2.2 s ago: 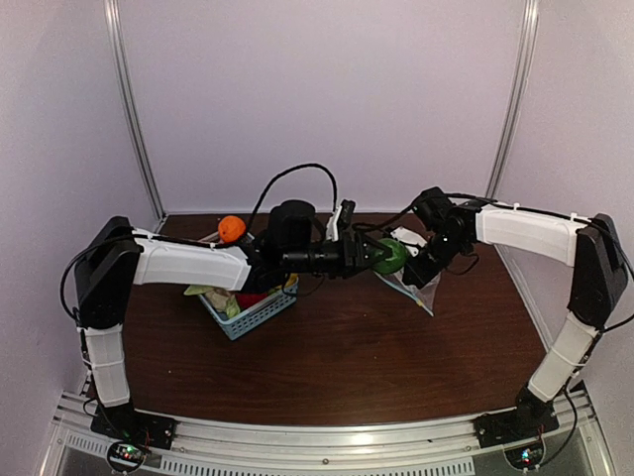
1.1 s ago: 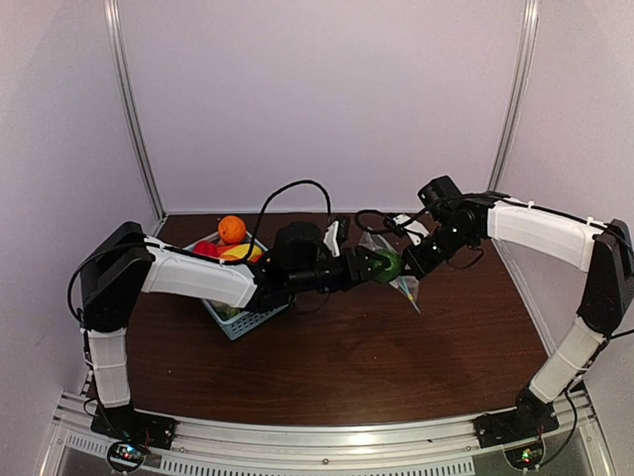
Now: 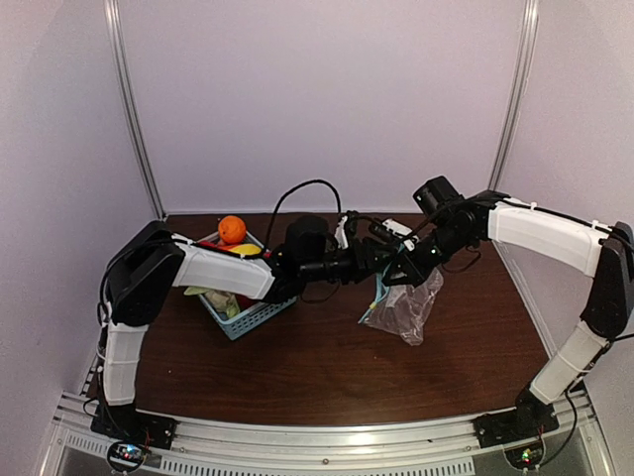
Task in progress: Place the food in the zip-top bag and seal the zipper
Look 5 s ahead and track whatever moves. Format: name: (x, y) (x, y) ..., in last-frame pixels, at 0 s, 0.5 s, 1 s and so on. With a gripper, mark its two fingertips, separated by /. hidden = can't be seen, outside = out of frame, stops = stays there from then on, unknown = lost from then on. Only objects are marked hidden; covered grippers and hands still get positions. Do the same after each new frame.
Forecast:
clear zip-top bag: (403, 301) (417, 291) (398, 284) (399, 264) (402, 248) (393, 247) (397, 252) (393, 252) (395, 254) (390, 264) (386, 273)
green avocado: (386, 262) (390, 272) (390, 282) (395, 266) (400, 254) (392, 255) (396, 261) (392, 261) (394, 263) (388, 273) (383, 279)
orange: hidden hidden (228, 272) (228, 272) (228, 272) (228, 272) (228, 272) (229, 260) (268, 223) (361, 235) (380, 238)
robot's left gripper: (385, 264)/(396, 254) (387, 273)/(402, 265) (375, 246)/(399, 238) (344, 246)/(371, 242) (240, 246)/(278, 253) (206, 261)/(243, 271) (214, 265)/(245, 274) (216, 256)/(244, 263) (258, 217)/(284, 219) (354, 234)/(371, 231) (371, 242)/(388, 231)
robot's right gripper: (385, 283)/(385, 283) (401, 272)/(401, 272) (402, 270)/(402, 270) (402, 266)/(402, 266) (412, 243)/(412, 243) (410, 241)/(410, 241) (409, 247)/(409, 247) (409, 248)/(409, 248) (409, 249)/(409, 249) (400, 256)/(400, 256) (394, 260)/(394, 260)

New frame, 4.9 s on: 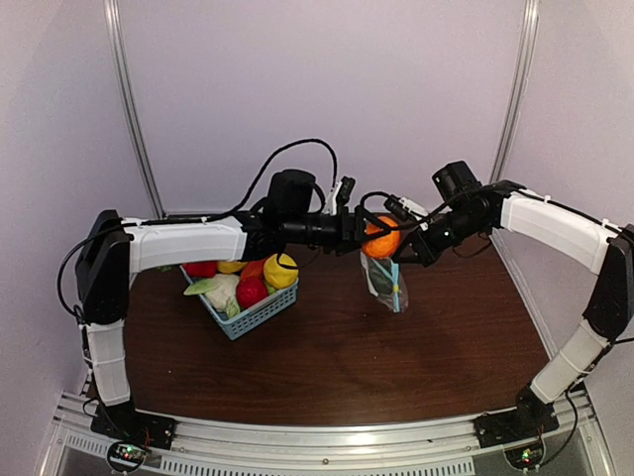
clear zip-top bag: (384, 273) (396, 274) (394, 282) (389, 277) (406, 262) stops
green avocado: (382, 279) (390, 278) (399, 286) (388, 283) (411, 276) (412, 277) stops
orange: (380, 237) (374, 244) (374, 252) (379, 256) (403, 247) stops
orange: hidden hidden hidden (232, 229) (232, 229) (232, 229) (232, 229) (232, 229) (248, 223) (279, 213) (310, 202)
robot's left gripper: (371, 240)/(388, 230) (362, 251)/(384, 240) (363, 253)/(389, 244) (363, 244)/(394, 235) (280, 224)/(315, 227) (203, 217)/(239, 225) (216, 218)/(248, 221) (218, 221)/(244, 222) (219, 224)/(244, 224) (221, 225)/(242, 225) (239, 183)/(261, 182)
robot's right gripper: (394, 260)/(394, 260) (394, 254)/(394, 254) (389, 257)/(389, 257) (393, 255)/(393, 255) (412, 245)/(412, 245) (413, 243)/(413, 243) (417, 245)/(417, 245) stops

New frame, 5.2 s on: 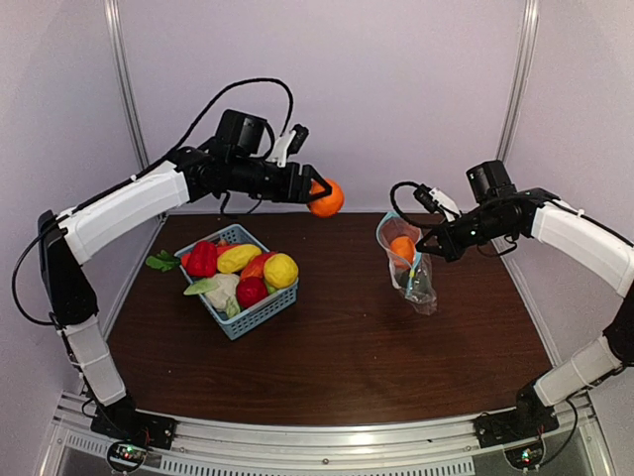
clear zip-top bag: (407, 263) (407, 269) (404, 273) (408, 279) (397, 269) (401, 270) (403, 272) (403, 263) (404, 246) (377, 264) (396, 253)
green avocado: (414, 282) (409, 285) (408, 289) (417, 299) (408, 289) (412, 292) (413, 295) (412, 289) (411, 277) (371, 292) (393, 266)
orange: (402, 252) (398, 255) (399, 261) (412, 273) (399, 272) (403, 273) (403, 274) (400, 264) (395, 245) (354, 263) (375, 254)
orange: (325, 197) (388, 234) (390, 234) (392, 250) (395, 265) (401, 269) (401, 273) (402, 271) (408, 262) (388, 277) (406, 266)
robot's left gripper: (309, 191)/(329, 191) (373, 228)/(391, 227) (376, 225)/(396, 223) (383, 242)/(407, 240) (362, 204)/(395, 204) (353, 260)/(374, 257) (373, 255)/(385, 250) (387, 228)/(387, 228) (382, 233)/(382, 233) (385, 241)/(385, 241) (370, 245)/(389, 241)
robot's right gripper: (418, 248)/(418, 248) (415, 247)/(415, 247) (412, 249)/(412, 249) (412, 247)/(412, 247) (412, 249)/(412, 249) (412, 252)/(412, 252) (412, 259)/(412, 259) (415, 246)/(415, 246) (419, 230)/(419, 230) (406, 239)/(408, 238) (414, 230)/(414, 230)

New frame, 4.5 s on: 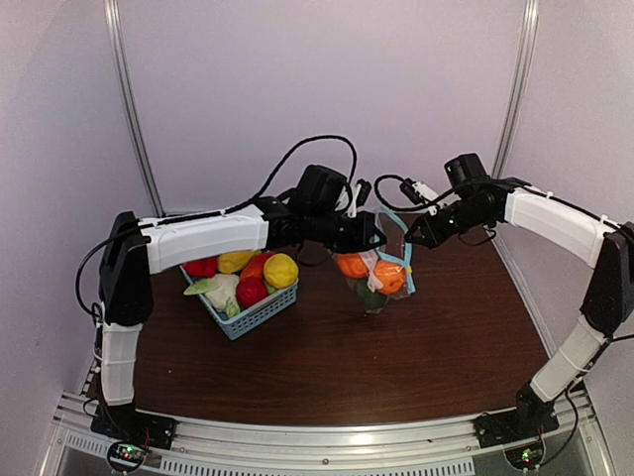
clear zip-top bag: (376, 264) (396, 253) (394, 251) (402, 254) (397, 255) (402, 256) (400, 259) (401, 262) (398, 263) stops
green avocado: (371, 293) (393, 266) (394, 262) (403, 264) (398, 267) (405, 268) (402, 273) (405, 278) (402, 279) (399, 278) (399, 275)
orange: (354, 263) (375, 254) (374, 253) (387, 257) (379, 257) (389, 257) (384, 262) stops
orange: (388, 277) (406, 266) (408, 264) (415, 270) (411, 270) (414, 272) (413, 275) (414, 278) (411, 279) (407, 278) (403, 275)
red apple: (252, 293) (252, 293) (252, 293) (252, 293) (252, 293) (252, 295) (252, 295) (254, 262) (301, 233) (374, 233) (393, 238)
robot's left gripper: (385, 241)/(385, 241) (370, 245)/(389, 241) (287, 213)/(325, 223) (237, 261)/(272, 273) (233, 276)/(267, 285) (234, 286)/(263, 294) (239, 287)/(259, 292) (229, 255)/(251, 261) (300, 221)/(318, 226) (358, 235)/(375, 240) (379, 236)/(397, 239)
robot's right gripper: (406, 239)/(408, 238) (414, 230)/(414, 230) (421, 226)/(421, 226) (421, 230)/(421, 230) (421, 234)/(421, 234) (421, 235)/(421, 235) (421, 237)/(421, 237) (421, 240)/(421, 240) (420, 240)/(420, 240) (414, 239)/(414, 239) (411, 237)/(411, 237)

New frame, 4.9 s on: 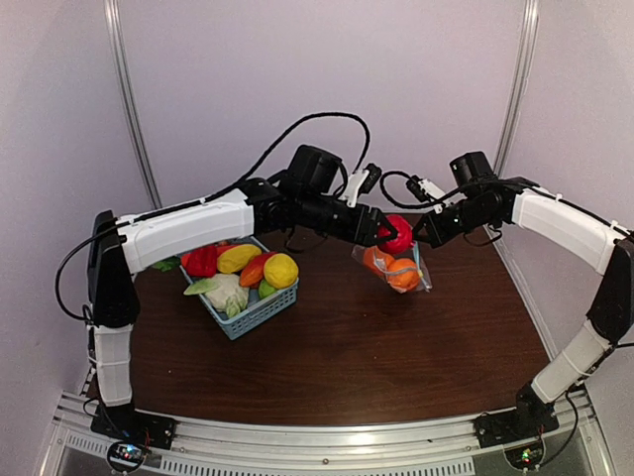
clear zip-top bag: (393, 262) (400, 262) (394, 260) (393, 259) (394, 258) (388, 247) (400, 242) (403, 257) (398, 268) (392, 278) (390, 276)
green avocado: (396, 275) (406, 275) (398, 274) (397, 274) (396, 275) (385, 271) (407, 265) (412, 282) (408, 290) (404, 299) (400, 299)
orange: (379, 262) (395, 266) (383, 262) (383, 264) (384, 264) (371, 246) (401, 256) (392, 263) (382, 273) (371, 282) (370, 282)
orange: (402, 275) (404, 275) (402, 275) (399, 276) (398, 276) (396, 266) (410, 262) (416, 277) (410, 283) (405, 289) (402, 290)
red apple: (394, 234) (387, 248) (389, 253) (385, 250) (384, 246) (388, 230) (395, 230) (398, 247) (393, 254) (387, 261) (386, 265)
robot's left gripper: (377, 232)/(395, 235) (371, 246)/(390, 249) (357, 216)/(391, 222) (354, 256)/(378, 256) (374, 261)/(374, 261) (369, 238)/(369, 238) (379, 222)/(379, 222) (379, 250)/(379, 250) (385, 258)/(385, 258) (378, 266)/(378, 266) (376, 262)/(376, 262)
robot's right gripper: (412, 236)/(412, 236) (406, 238)/(406, 238) (406, 236)/(406, 236) (404, 235)/(404, 235) (406, 236)/(406, 236) (419, 220)/(419, 220) (414, 222)/(414, 222) (415, 233)/(421, 229) (391, 252)/(391, 252) (385, 269)/(385, 269) (387, 264)/(388, 264)

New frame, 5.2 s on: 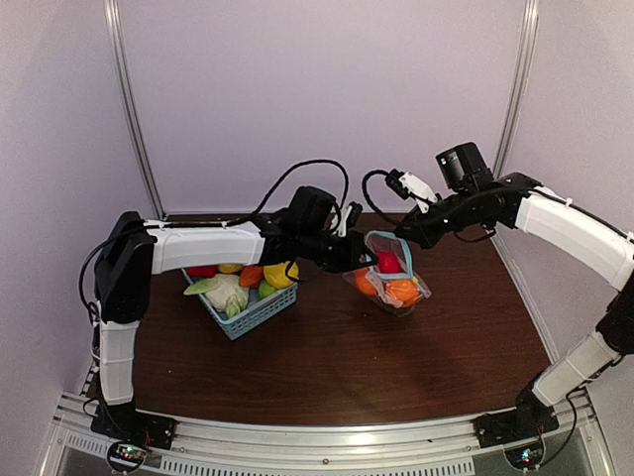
green avocado: (398, 299) (396, 301) (397, 301) (399, 302) (402, 302) (404, 302) (405, 301) (405, 300) (405, 300) (403, 293) (400, 285)
red-orange mango: (259, 268) (259, 268) (259, 268) (259, 268) (259, 268) (258, 268) (258, 270) (256, 269) (253, 265) (301, 252) (362, 238)
robot's left gripper: (377, 261)/(377, 261) (376, 262)/(376, 262) (376, 262)/(376, 262) (375, 263)/(376, 263) (335, 254)/(365, 257) (244, 240)/(268, 252) (248, 259)/(262, 274) (244, 268)/(258, 281) (240, 271)/(252, 279) (243, 237)/(257, 244) (351, 251)/(361, 251)
robot's right gripper: (396, 234)/(398, 232) (394, 259)/(397, 256) (398, 246)/(405, 240) (402, 247)/(402, 246) (406, 244)/(406, 244) stops

